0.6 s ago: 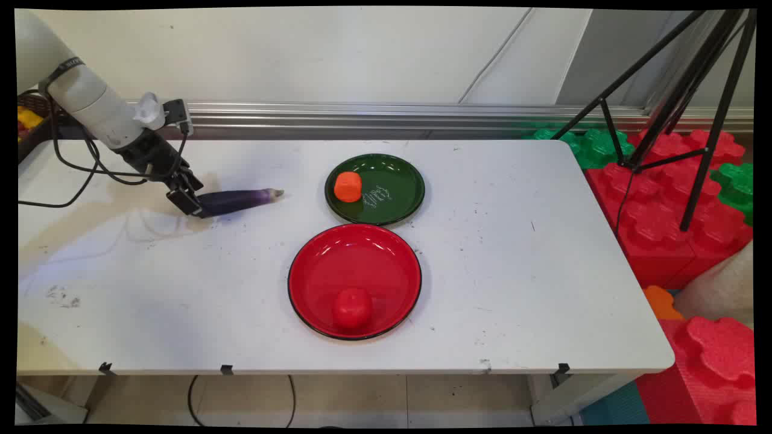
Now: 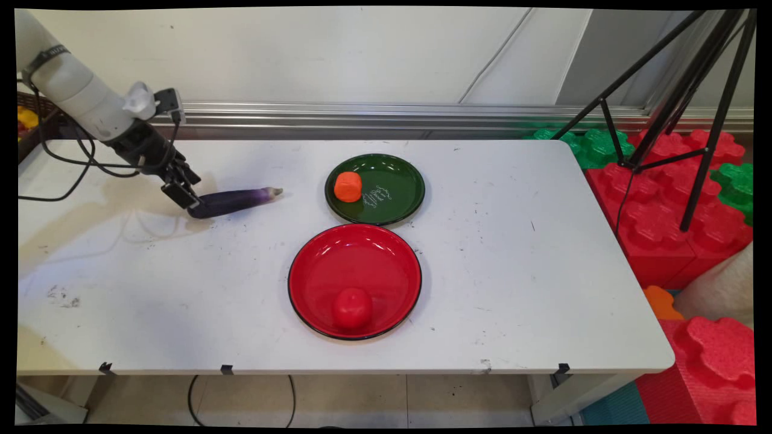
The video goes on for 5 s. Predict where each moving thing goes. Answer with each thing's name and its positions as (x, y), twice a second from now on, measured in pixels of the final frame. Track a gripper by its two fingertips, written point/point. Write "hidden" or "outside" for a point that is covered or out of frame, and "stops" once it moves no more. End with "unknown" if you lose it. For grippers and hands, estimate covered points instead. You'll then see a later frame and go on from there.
black robot gripper: (197, 206)/(199, 181) (203, 196)/(200, 168) (209, 186)/(201, 156) (228, 174)/(220, 145) (247, 163)/(238, 134) (286, 164)/(276, 135) (320, 175)/(310, 146) (340, 189)/(330, 159) (350, 199)/(341, 170) (353, 200)/(345, 173) (356, 202)/(349, 175)

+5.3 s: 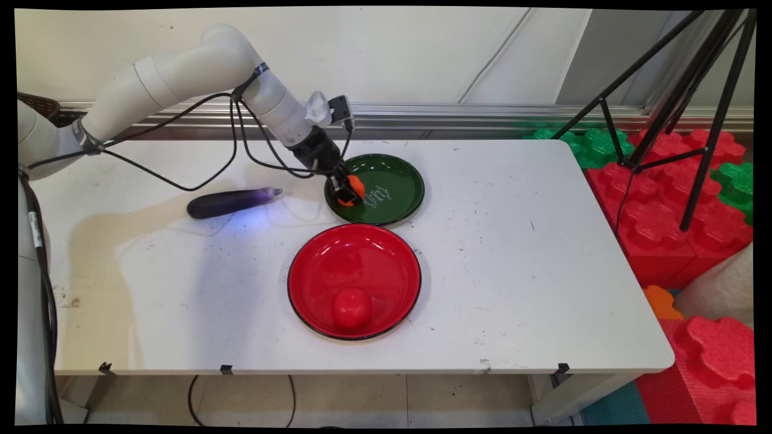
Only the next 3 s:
orange toy fruit: (350, 190) (343, 187) (335, 182) (315, 177) (284, 184) (254, 193) (226, 219)
black robot gripper: (358, 203)/(351, 177) (351, 198)/(344, 173) (343, 193)/(335, 168) (325, 189)/(316, 162) (294, 198)/(286, 169) (264, 208)/(255, 178) (236, 233)/(230, 202)

